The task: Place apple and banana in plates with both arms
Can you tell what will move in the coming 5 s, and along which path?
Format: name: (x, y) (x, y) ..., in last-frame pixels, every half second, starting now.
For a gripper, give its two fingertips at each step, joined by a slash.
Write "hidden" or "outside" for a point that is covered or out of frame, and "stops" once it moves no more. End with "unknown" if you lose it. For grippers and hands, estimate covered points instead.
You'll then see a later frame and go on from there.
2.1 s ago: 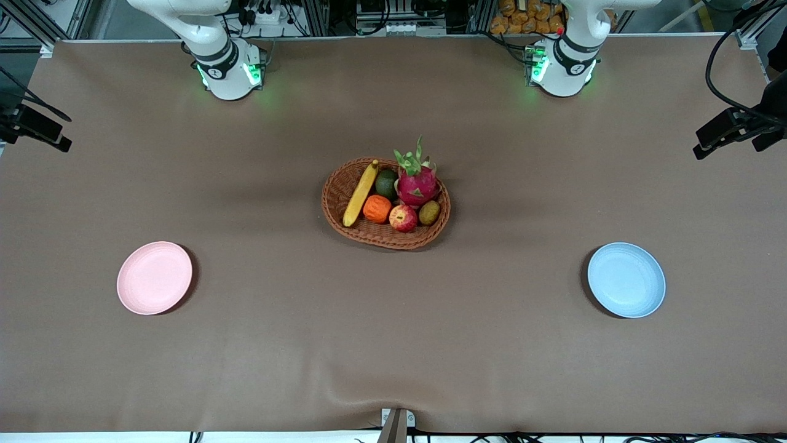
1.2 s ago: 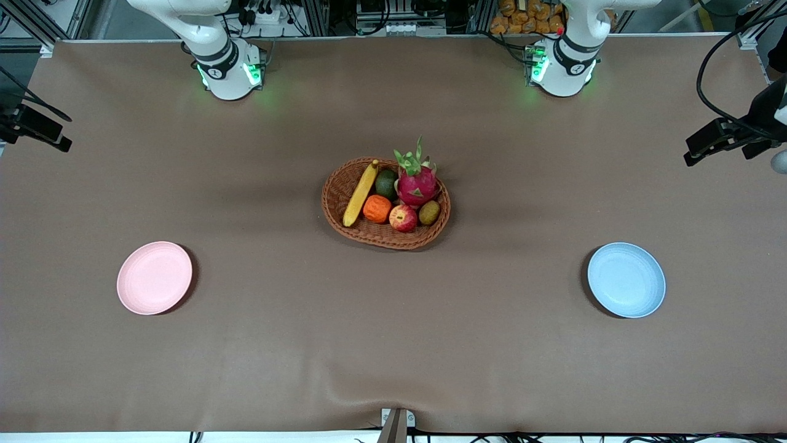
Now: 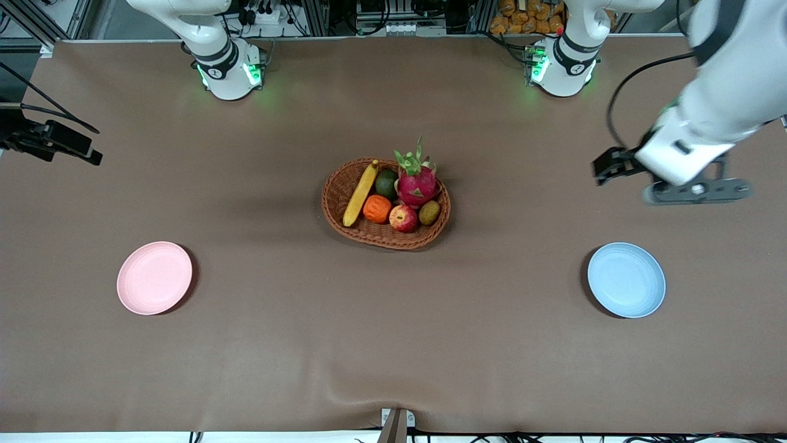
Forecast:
red apple: (403, 218) (403, 218) (403, 218) hidden hidden hidden hidden hidden hidden hidden (649, 237)
robot's left gripper: (599, 182)/(650, 180) (489, 204)/(532, 202) (423, 216)/(461, 212) (394, 221)/(428, 213) (387, 222)/(420, 215) (390, 224)/(421, 216) (387, 224)/(416, 216) (389, 224)/(414, 217) (387, 229)/(413, 221) (458, 233)/(490, 222) (592, 241)/(627, 231)
robot's right gripper: (56, 157)/(100, 161) (84, 168)/(126, 170) (104, 178)/(146, 178) (97, 178)/(139, 178) (106, 187)/(148, 188) (144, 206)/(185, 204) (161, 212)/(201, 210) (170, 212)/(210, 208) (171, 211)/(211, 208) (173, 210)/(213, 207) (218, 205)/(256, 198)

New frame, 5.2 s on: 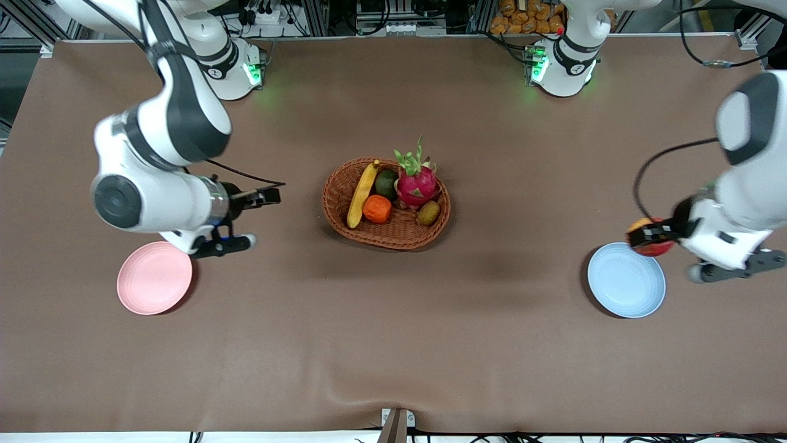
red apple: (649, 237) (670, 250) (664, 258) (649, 264) (634, 271) stops
robot's left gripper: (634, 244)/(669, 236) (663, 251)/(696, 247) (651, 262)/(680, 261) (626, 272)/(653, 271) (623, 277)/(657, 277) (641, 266)/(681, 266) (664, 231)/(710, 229) (685, 190)/(736, 182) (712, 160)/(765, 151) (714, 133)/(769, 124) (723, 127)/(779, 118)
robot's right gripper: (241, 206)/(278, 199) (286, 205)/(317, 202) (342, 177)/(374, 179) (340, 175)/(372, 175) (343, 171)/(375, 170) (348, 173)/(380, 171) (351, 172)/(382, 171) (356, 168)/(384, 166) (358, 164)/(384, 162) (365, 164)/(380, 163) (369, 163)/(376, 163)

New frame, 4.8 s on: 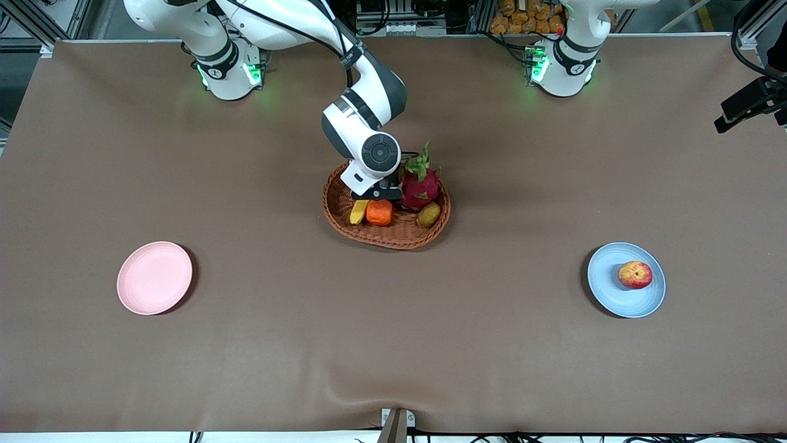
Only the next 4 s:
yellow banana: (364, 194) (356, 198) (336, 207) (252, 238) (175, 257) (134, 272) (131, 281) stops
robot's right gripper: (369, 164)/(376, 163) (361, 165)/(367, 165) (341, 171)/(349, 172) (265, 205)/(274, 205) (189, 216)/(198, 217) (129, 230)/(138, 230) (128, 252)/(141, 251) (99, 247)/(143, 244) (55, 194)/(106, 191)

